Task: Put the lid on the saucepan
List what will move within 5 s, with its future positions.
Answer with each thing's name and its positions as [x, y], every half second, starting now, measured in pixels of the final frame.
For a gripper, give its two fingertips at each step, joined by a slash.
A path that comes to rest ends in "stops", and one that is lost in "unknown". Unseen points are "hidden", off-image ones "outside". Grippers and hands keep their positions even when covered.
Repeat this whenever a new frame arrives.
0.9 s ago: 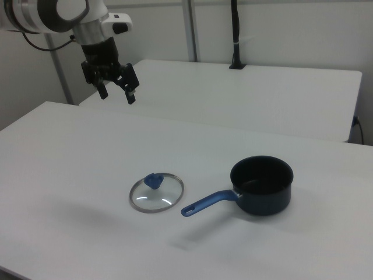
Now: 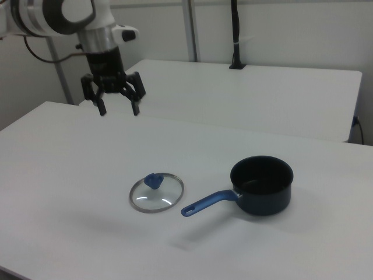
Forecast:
glass lid with blue knob: [156, 192] [156, 192] [156, 192] [155, 191] [184, 178] [221, 161] [250, 154] [257, 167] [260, 168] stops
gripper: [136, 114]/[106, 114] [162, 160]/[139, 157] [163, 179]/[141, 175] [159, 185]/[144, 182] [167, 164]/[152, 161] [218, 130]/[200, 127] [258, 149]/[239, 146] [263, 162]/[244, 158] [267, 163]/[248, 159] [269, 164]/[250, 161] [270, 164]/[251, 160]

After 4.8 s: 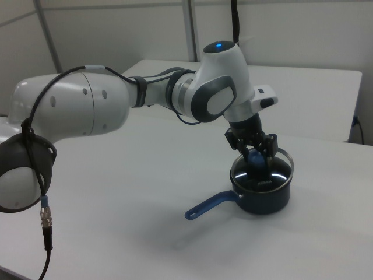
gripper: [270, 165]/[250, 161] [270, 164]/[251, 161] [267, 162]/[248, 158] [266, 166]/[247, 162] [267, 165]/[248, 161] [268, 165]/[248, 161] [269, 163]/[250, 159] [267, 164]/[249, 160] [272, 162]/[245, 156] [247, 134]/[219, 127] [158, 107]/[134, 101]

